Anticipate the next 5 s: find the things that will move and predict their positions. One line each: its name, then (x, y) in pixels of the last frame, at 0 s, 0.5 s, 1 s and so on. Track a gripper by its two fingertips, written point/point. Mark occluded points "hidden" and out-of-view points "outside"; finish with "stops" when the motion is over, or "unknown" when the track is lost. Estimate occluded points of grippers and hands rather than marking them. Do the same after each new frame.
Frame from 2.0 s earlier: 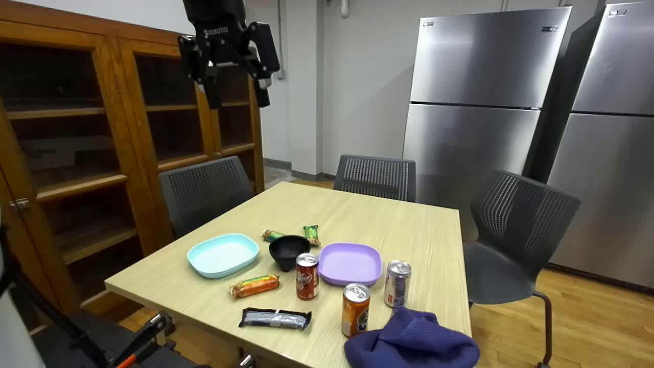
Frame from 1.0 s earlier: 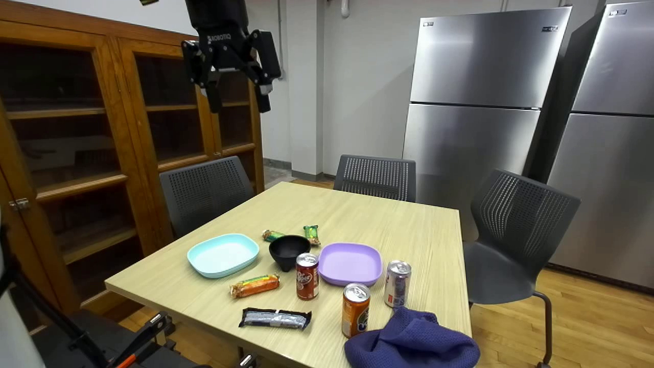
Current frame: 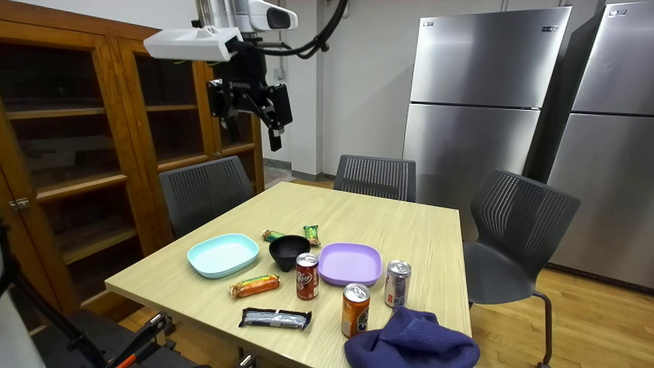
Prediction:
gripper: (278, 149)/(238, 143) (289, 172)/(252, 164) (303, 198)/(269, 188) (310, 222)/(278, 211) (313, 229)/(282, 219) (310, 238)/(279, 228) (305, 256)/(277, 245) (303, 263)/(277, 251) (308, 269)/(284, 258) (312, 273)/(289, 261) (316, 273)/(294, 262)

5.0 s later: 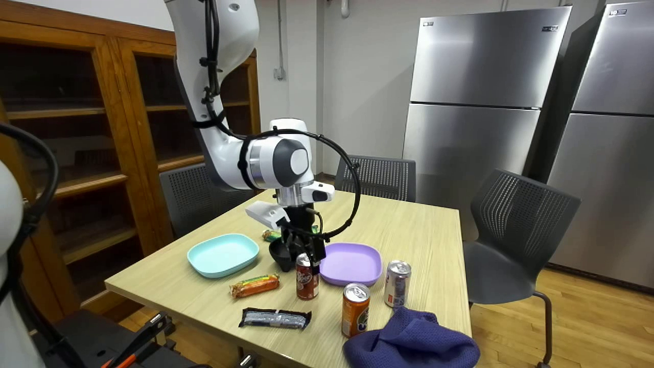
dark red Dr Pepper can: (308, 276) (308, 276) (310, 272) (313, 258) (320, 241) (327, 232) (332, 234) (335, 240) (338, 246) stops
gripper: (316, 273)/(294, 262) (315, 274)/(300, 266) (317, 271)/(303, 263) (319, 255)/(305, 247) (325, 240)/(314, 230) (332, 230)/(322, 221) (337, 234)/(328, 225) (341, 241)/(333, 231) (342, 241)/(331, 229) (340, 232)/(328, 219) (336, 234)/(323, 220)

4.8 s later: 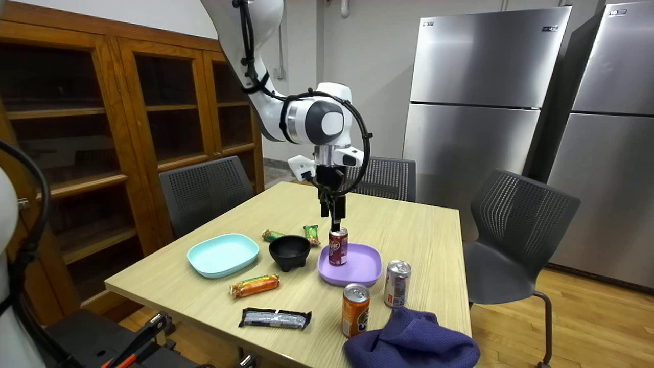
orange soda can: (356, 311) (356, 311) (356, 311) (356, 311) (356, 311) (356, 311) (356, 311) (356, 311) (355, 309) (354, 306) (353, 285)
gripper: (337, 231)/(325, 218) (336, 243)/(323, 229) (344, 265)/(330, 246) (352, 289)/(339, 265) (353, 299)/(340, 272) (355, 307)/(342, 279) (357, 307)/(347, 280) (363, 312)/(354, 285) (362, 314)/(356, 295) (362, 309)/(356, 291) (359, 288)/(353, 272)

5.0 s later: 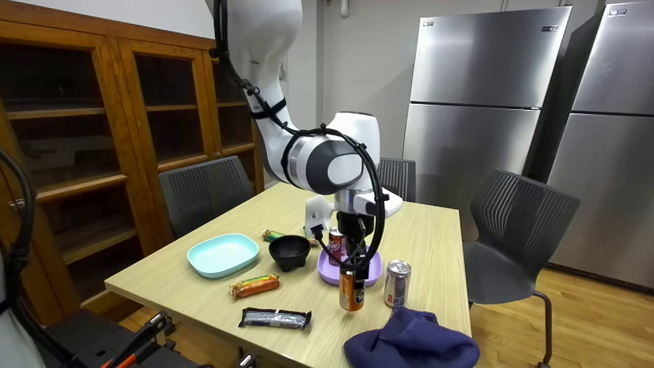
orange soda can: (353, 285) (356, 259) (360, 237) (365, 238) (367, 243) stops
gripper: (359, 288)/(353, 272) (363, 257)/(356, 244) (368, 237)/(360, 226) (374, 238)/(365, 229) (375, 243)/(366, 235) (375, 246)/(366, 238) (380, 237)/(366, 225) (381, 217)/(366, 206) (393, 220)/(373, 209) (395, 227)/(376, 216) (400, 233)/(381, 220)

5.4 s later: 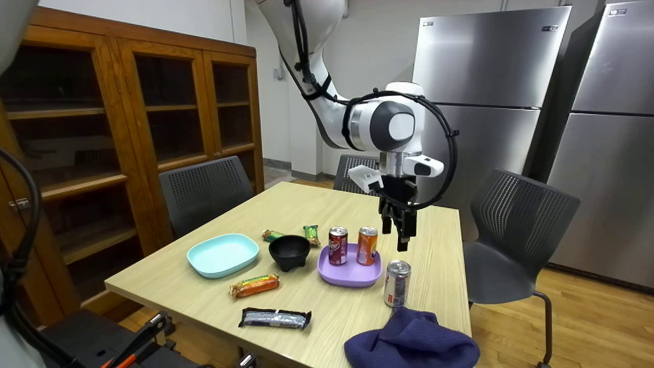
gripper: (404, 252)/(387, 236) (406, 268)/(391, 252) (409, 281)/(395, 264) (409, 288)/(398, 274) (408, 287)/(399, 275) (407, 283)/(397, 271) (401, 271)/(391, 259) (401, 264)/(388, 251) (406, 262)/(390, 246) (405, 271)/(389, 254) (404, 281)/(389, 264)

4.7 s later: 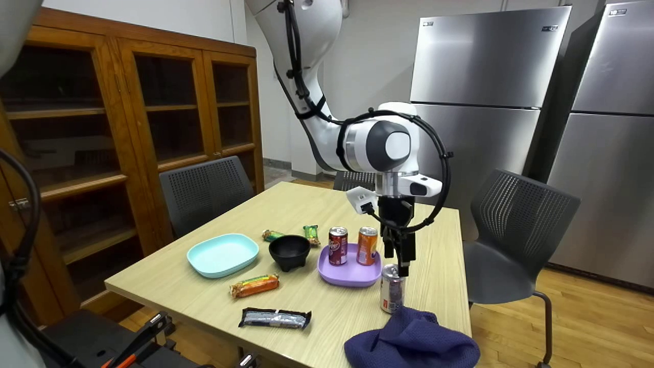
silver soda can: (392, 290) (392, 290) (392, 290) (392, 290) (393, 283) (393, 277) (387, 268) (371, 258) (359, 255) stops
gripper: (405, 277)/(389, 260) (405, 283)/(390, 266) (406, 286)/(391, 269) (403, 289)/(390, 272) (400, 289)/(391, 277) (401, 281)/(392, 270) (395, 269)/(386, 258) (379, 259)/(370, 248) (366, 256)/(355, 246) stops

